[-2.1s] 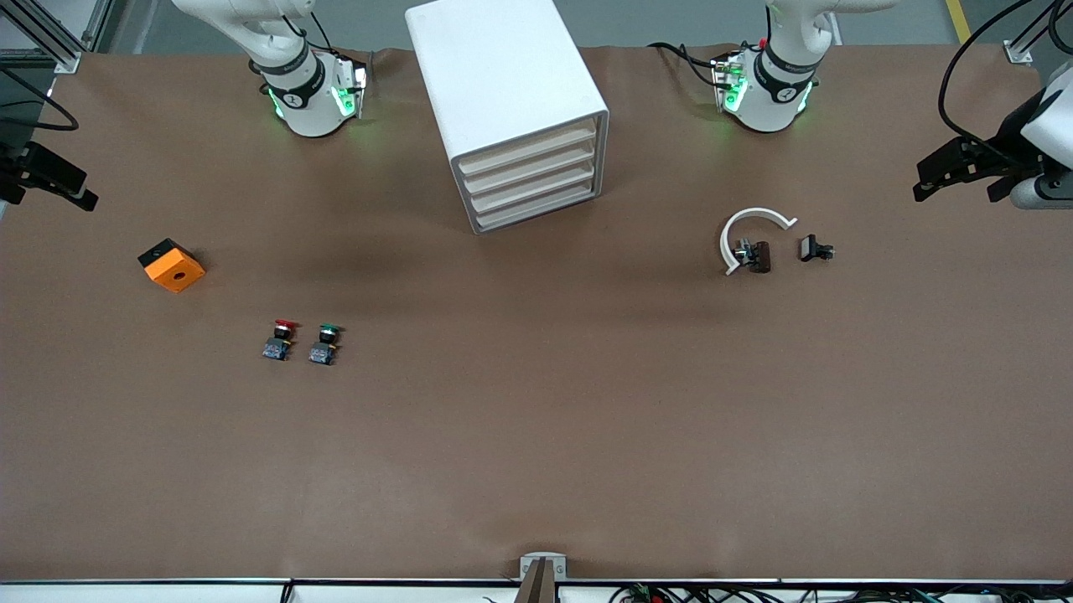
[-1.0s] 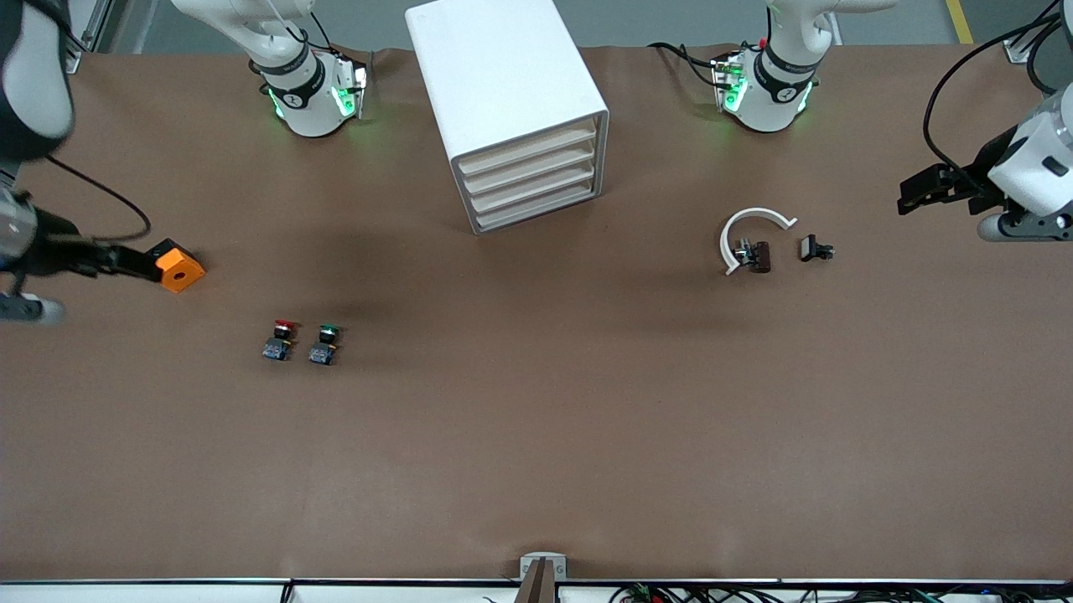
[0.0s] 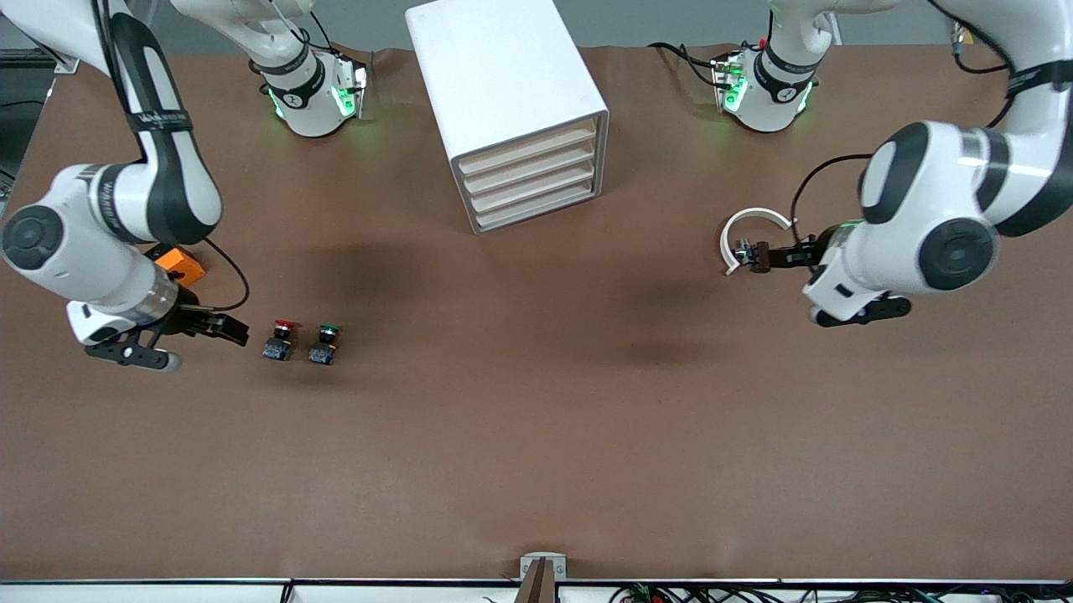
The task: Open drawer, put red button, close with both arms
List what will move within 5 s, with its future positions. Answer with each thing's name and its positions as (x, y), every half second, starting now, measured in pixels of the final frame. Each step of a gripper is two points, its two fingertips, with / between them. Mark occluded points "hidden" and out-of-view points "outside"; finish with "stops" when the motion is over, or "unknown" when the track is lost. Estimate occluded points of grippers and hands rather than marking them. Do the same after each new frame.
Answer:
red push button: (280, 340) (280, 340) (280, 340) (280, 340) (280, 340) (280, 340) (280, 340) (280, 340) (280, 340) (288, 336) (368, 306)
robot's left gripper: (780, 255)/(834, 246) (704, 267)/(746, 236) (648, 262)/(670, 219) (609, 237)/(622, 197) (580, 210)/(587, 173) (566, 190)/(571, 160) (561, 179)/(563, 157) (555, 151)/(556, 136) (555, 146)/(556, 139) (560, 158)/(560, 152) (570, 183)/(571, 177)
robot's right gripper: (195, 332)/(241, 341) (238, 344)/(280, 353) (254, 349)/(293, 359) (254, 347)/(293, 357) (256, 345)/(295, 355) (257, 341)/(296, 352) (272, 344)/(289, 349) (272, 344)/(289, 349) (272, 345)/(288, 350) (279, 339)/(295, 346) (352, 310)/(368, 322)

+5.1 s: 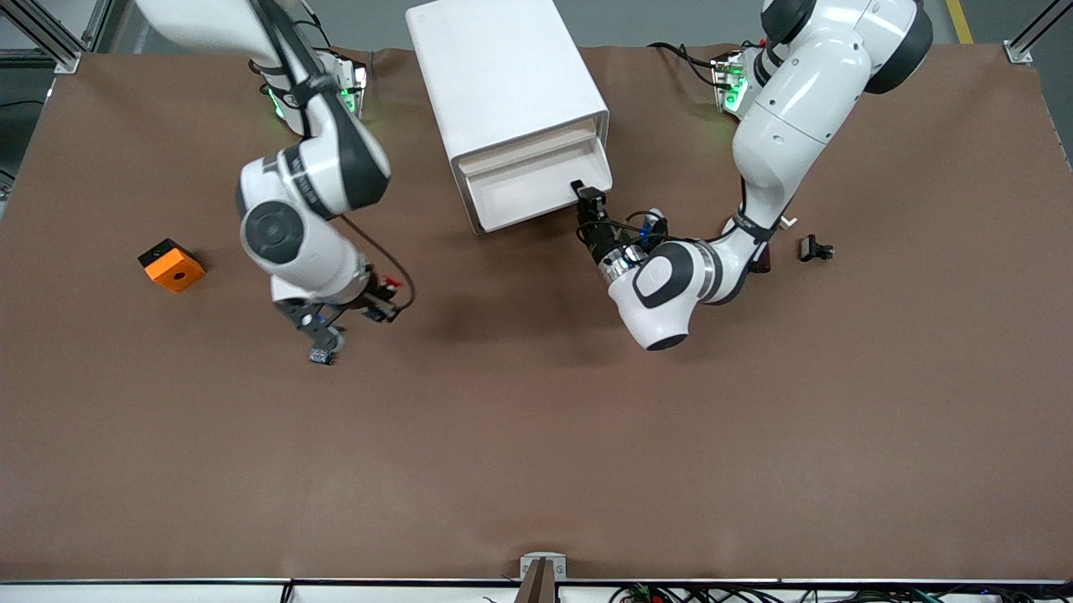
red push button: (384, 300) (476, 243) (540, 204) (555, 210) (555, 216) (553, 218) (553, 218) (553, 218) (553, 218) hidden hidden
white drawer: (528, 162) (538, 185) (544, 198) (545, 199) (545, 199) (545, 199) (545, 199) (545, 199) (545, 199) (531, 169) (524, 154)
robot's left gripper: (573, 187)/(573, 181) (585, 210)/(585, 204) (592, 226)/(593, 219) (593, 242)/(594, 222) (598, 276)/(607, 236) (616, 294)/(644, 251) (605, 296)/(644, 261) (590, 323)/(633, 296) (556, 282)/(597, 261) (526, 240)/(566, 218) (511, 211)/(548, 188)
robot's right gripper: (374, 299)/(390, 311) (473, 239)/(488, 254) (539, 197)/(552, 211) (543, 208)/(556, 222) (542, 197)/(568, 224) (503, 214)/(541, 246) (311, 265)/(365, 286) (132, 286)/(194, 290) (64, 265)/(128, 267) (31, 264)/(100, 266) (9, 226)/(79, 230)

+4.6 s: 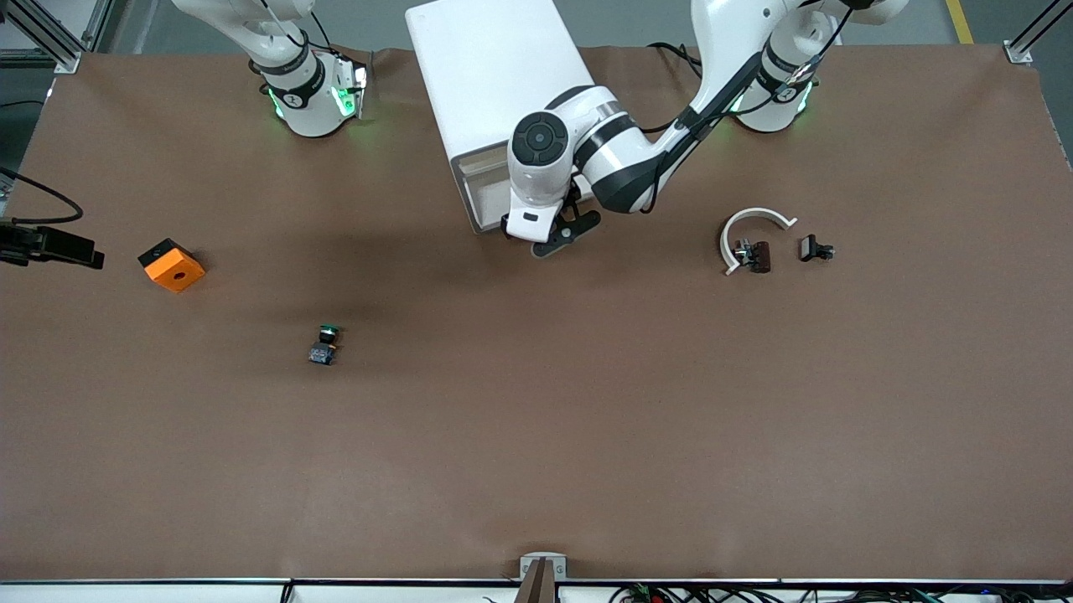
white drawer: (526, 161) (523, 152) (519, 142) stops
robot's left gripper: (520, 231)/(559, 208) (508, 207)/(545, 182) (513, 221)/(547, 193) (593, 289)/(628, 254) (691, 297)/(739, 271) (797, 272)/(854, 258) (869, 232)/(928, 227) (903, 229)/(969, 224) (916, 229)/(985, 224) stops
robot's right gripper: (30, 258)/(99, 261) (9, 218)/(79, 222) (27, 205)/(95, 208) (20, 202)/(88, 205) (16, 201)/(84, 205) (14, 199)/(83, 202) (10, 200)/(80, 204) stops

